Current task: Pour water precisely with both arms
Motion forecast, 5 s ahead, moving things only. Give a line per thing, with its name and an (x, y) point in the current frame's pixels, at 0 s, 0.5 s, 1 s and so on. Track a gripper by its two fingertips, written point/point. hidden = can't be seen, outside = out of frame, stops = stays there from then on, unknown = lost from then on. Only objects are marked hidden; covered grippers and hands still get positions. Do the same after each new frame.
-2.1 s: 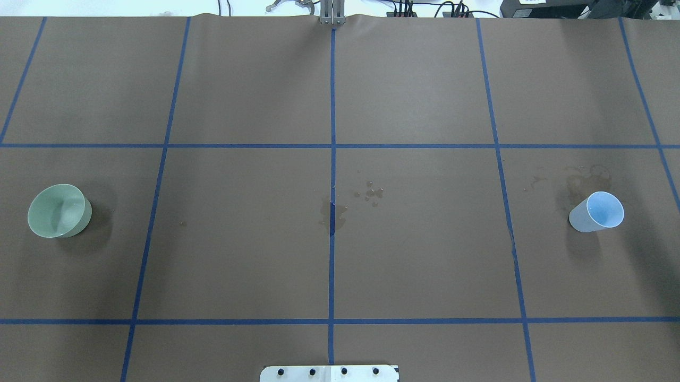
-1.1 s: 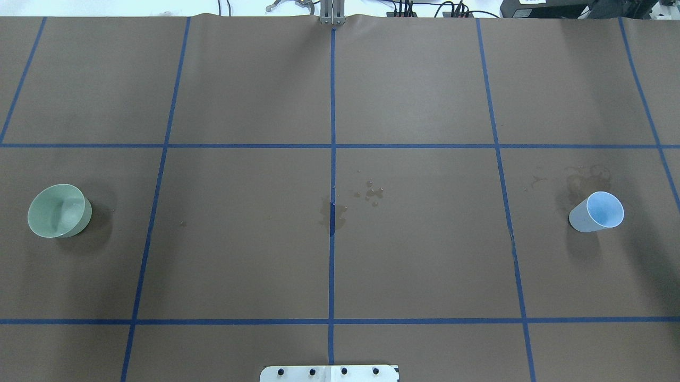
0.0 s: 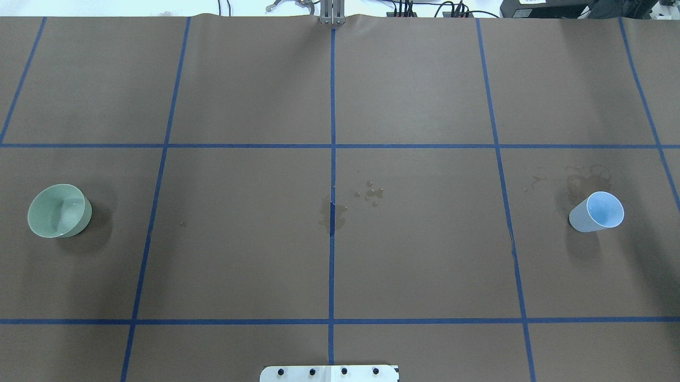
pale green bowl: (59, 211) (59, 211) (59, 211) (59, 211) (59, 211) (59, 211) (61, 212) (74, 209) (153, 174) (269, 186) (320, 198)
robot's left gripper: outside outside outside outside outside outside/(27, 211) (16, 214)/(44, 217) (50, 210)/(52, 210) (130, 181)/(131, 181) (244, 193)/(244, 193) (297, 206)/(298, 206)
robot's right gripper: outside outside outside (671, 162)/outside (632, 170)/(665, 162) (632, 173)/(664, 165) (632, 174)/(665, 165) (633, 174)/(666, 166) (638, 171)/(671, 162) (642, 171)/(676, 162) (644, 172)/(677, 163)

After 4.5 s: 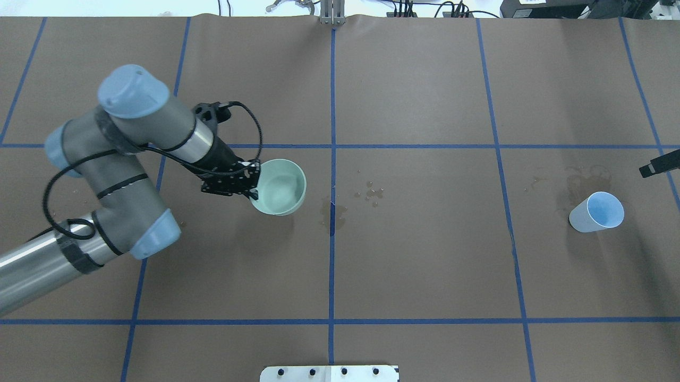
pale green bowl: (278, 187) (321, 198) (330, 203) stops
robot's left gripper: (251, 195)/(251, 194) (299, 206)/(300, 206) (300, 208)/(315, 204) (281, 202)/(319, 192) (272, 199)/(310, 187) (271, 199)/(310, 187) (270, 200)/(309, 187) (268, 200)/(306, 187) (264, 199)/(302, 186) stops
robot's right gripper: (642, 171)/(676, 162) (644, 172)/(677, 163) (641, 170)/(673, 160) (627, 179)/(656, 164) (626, 203)/(653, 187) (621, 221)/(650, 202) (607, 232)/(637, 215) (591, 237)/(622, 221) (586, 235)/(617, 219) (579, 224)/(610, 210) (575, 216)/(606, 203)

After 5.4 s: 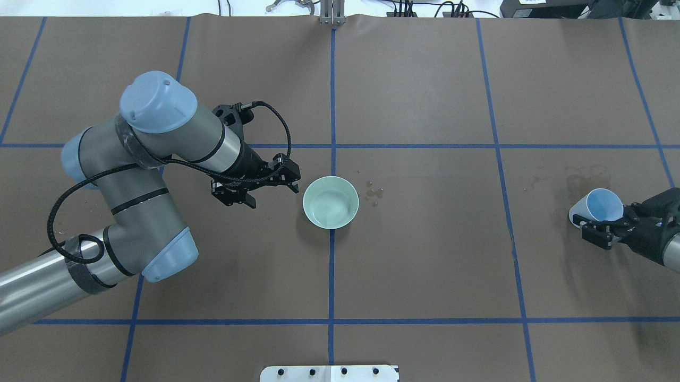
light blue cup: (596, 209) (585, 204) (573, 200) (530, 186) (458, 165) (408, 159) (383, 163) (372, 170) hidden hidden hidden
robot's left gripper: (256, 202)/(294, 189) (255, 202)/(294, 189) (254, 202)/(292, 188) (245, 194)/(284, 180) (225, 181)/(263, 166) (202, 170)/(239, 156) (191, 170)/(228, 156) (174, 171)/(211, 158) (162, 171)/(199, 159) stops
robot's right gripper: (574, 215)/(603, 202) (575, 214)/(599, 203) (566, 209)/(589, 197) (513, 194)/(536, 183) (438, 176)/(463, 165) (390, 172)/(418, 164) (372, 179)/(399, 165) (370, 190)/(392, 168) (371, 198)/(386, 170) (375, 197)/(380, 166) (382, 196)/(380, 165)

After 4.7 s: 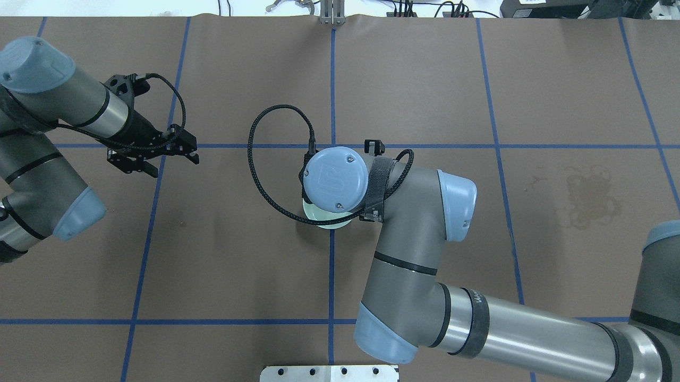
light blue cup: hidden hidden (372, 176) (369, 170) (368, 165) (365, 164) (361, 162) hidden hidden (511, 144) (562, 147)
robot's right gripper: (377, 196)/(379, 165) (384, 195)/(379, 165) (375, 192)/(368, 163) (373, 187)/(361, 157) (376, 181)/(361, 153) (378, 180)/(362, 152) (367, 179)/(354, 150) (384, 183)/(387, 150) (434, 176)/(450, 146) (499, 160)/(524, 138) (562, 157)/(590, 140)

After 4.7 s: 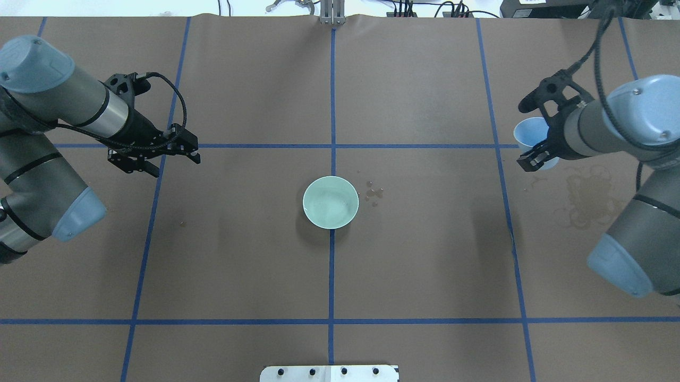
light blue cup: (537, 141) (576, 150) (614, 160) (626, 172) (624, 185) (628, 198) (624, 202) (619, 203) (614, 205) stops
robot's right gripper: (524, 157)/(550, 137) (573, 160)/(601, 146) (595, 164)/(621, 159) (603, 178)/(629, 171) (603, 189)/(630, 181) (607, 204)/(635, 196) (603, 206)/(631, 198) (599, 206)/(627, 199) (594, 209)/(621, 202) (592, 210)/(621, 203) (593, 213)/(630, 203)

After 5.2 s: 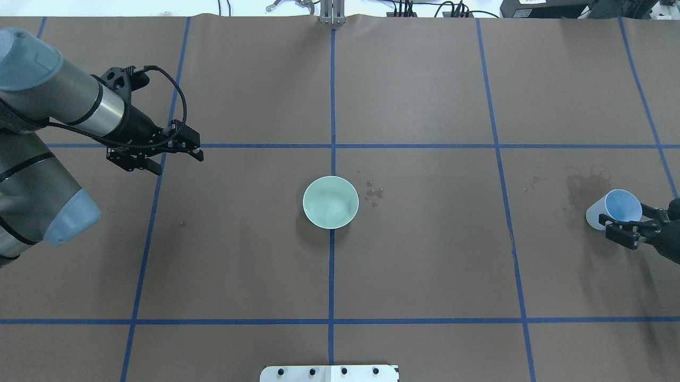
pale green bowl: (330, 203) (330, 203) (330, 203) (330, 203) (330, 203) (330, 203) (331, 203) (333, 203) (294, 197) (179, 197) (92, 197)
robot's left gripper: (163, 170)/(200, 158) (159, 172)/(197, 159) (161, 173)/(199, 161) (189, 181)/(227, 168) (247, 198)/(287, 187) (281, 202)/(320, 194) (289, 210)/(320, 203) (308, 209)/(310, 208) (272, 201)/(273, 201) (143, 197)/(144, 197) (62, 195)/(63, 195)
robot's right gripper: (600, 214)/(637, 205) (618, 219)/(654, 209) (633, 221)/(669, 210) (638, 211)/(673, 202) (649, 177)/outside (674, 154)/outside outside outside outside stops

